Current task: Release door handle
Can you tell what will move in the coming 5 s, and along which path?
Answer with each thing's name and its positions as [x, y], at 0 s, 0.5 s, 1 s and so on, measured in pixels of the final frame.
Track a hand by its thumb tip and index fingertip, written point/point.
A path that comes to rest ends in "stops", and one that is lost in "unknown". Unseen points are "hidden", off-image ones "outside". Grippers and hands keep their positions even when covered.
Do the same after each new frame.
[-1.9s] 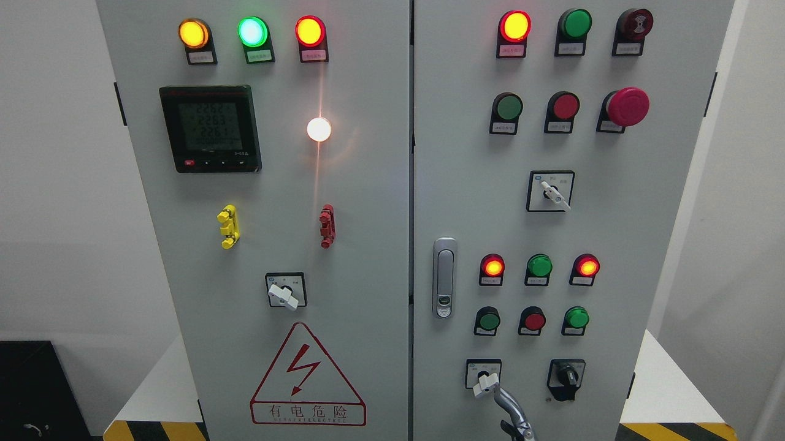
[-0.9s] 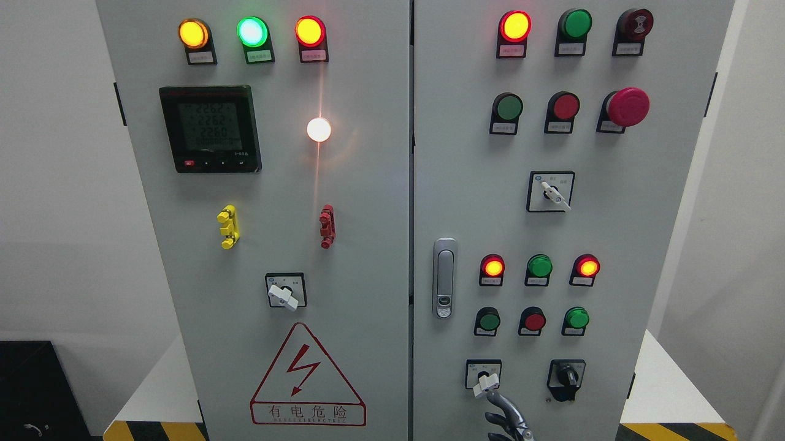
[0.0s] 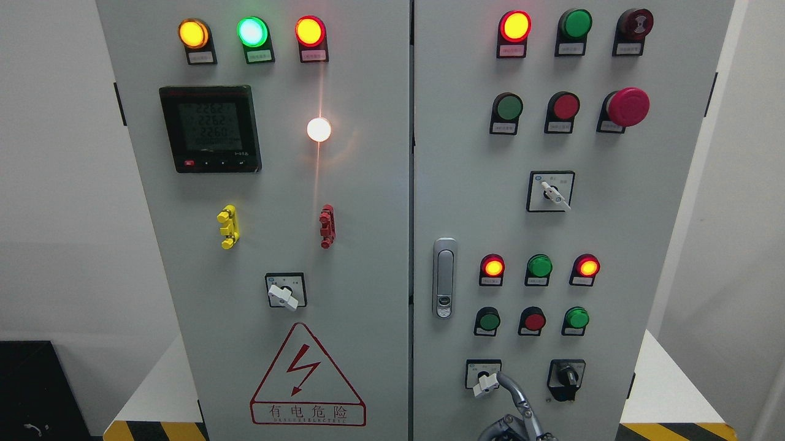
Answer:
grey robot hand: [459, 440]/[499, 376] [453, 425]/[491, 355] [448, 409]/[482, 334] [440, 399]/[470, 322] [433, 391]/[460, 317] [427, 383]/[452, 311] [421, 376]/[445, 305] [417, 373]/[441, 303] [414, 371]/[438, 302] stops

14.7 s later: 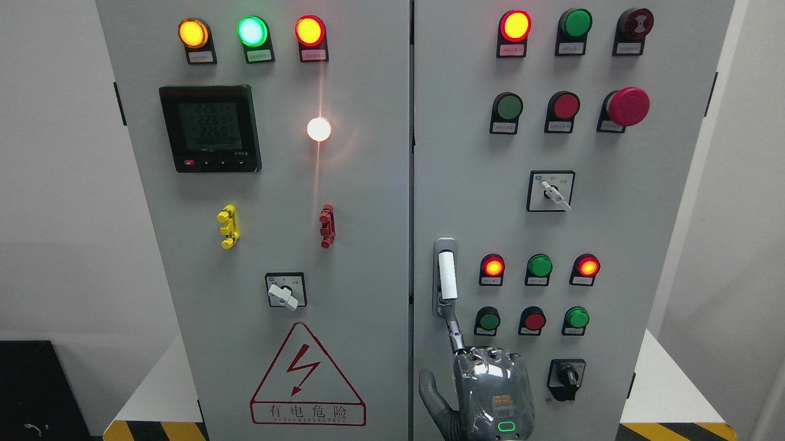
grey robot hand: [424, 371]/[446, 304] [424, 369]/[446, 303] [424, 367]/[445, 312] [424, 373]/[444, 333] [423, 386]/[443, 359] [421, 403]/[448, 393] [421, 402]/[460, 412] [414, 378]/[459, 391] [412, 353]/[460, 368] [416, 337]/[464, 352] [422, 324]/[469, 337]

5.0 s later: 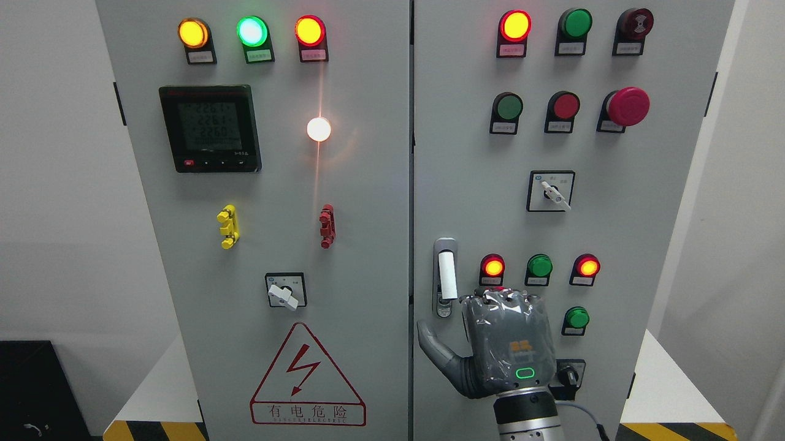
grey robot hand: [422, 323]/[469, 337] [430, 314]/[475, 330] [432, 310]/[477, 327] [434, 305]/[478, 323] [435, 300]/[478, 320] [435, 297]/[478, 319] stops

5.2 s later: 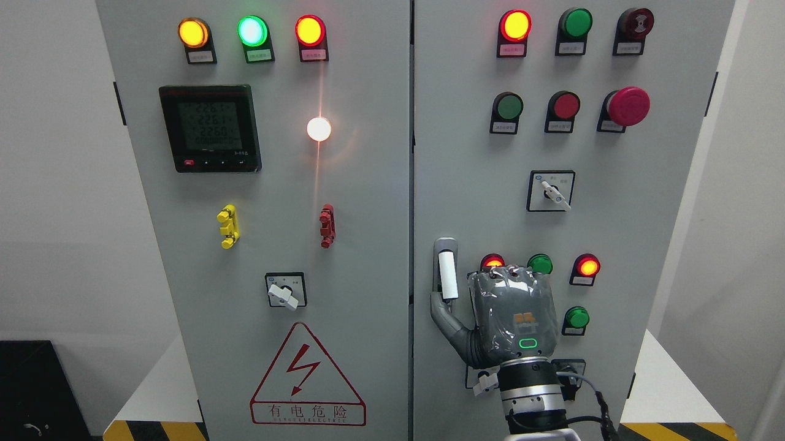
grey robot hand: [435, 292]/[478, 316] [437, 292]/[478, 316] [438, 290]/[479, 316] [439, 290]/[480, 316] [441, 290]/[480, 316] [442, 290]/[481, 316] [444, 289]/[482, 316] [446, 289]/[482, 315] [449, 289]/[483, 315] stops

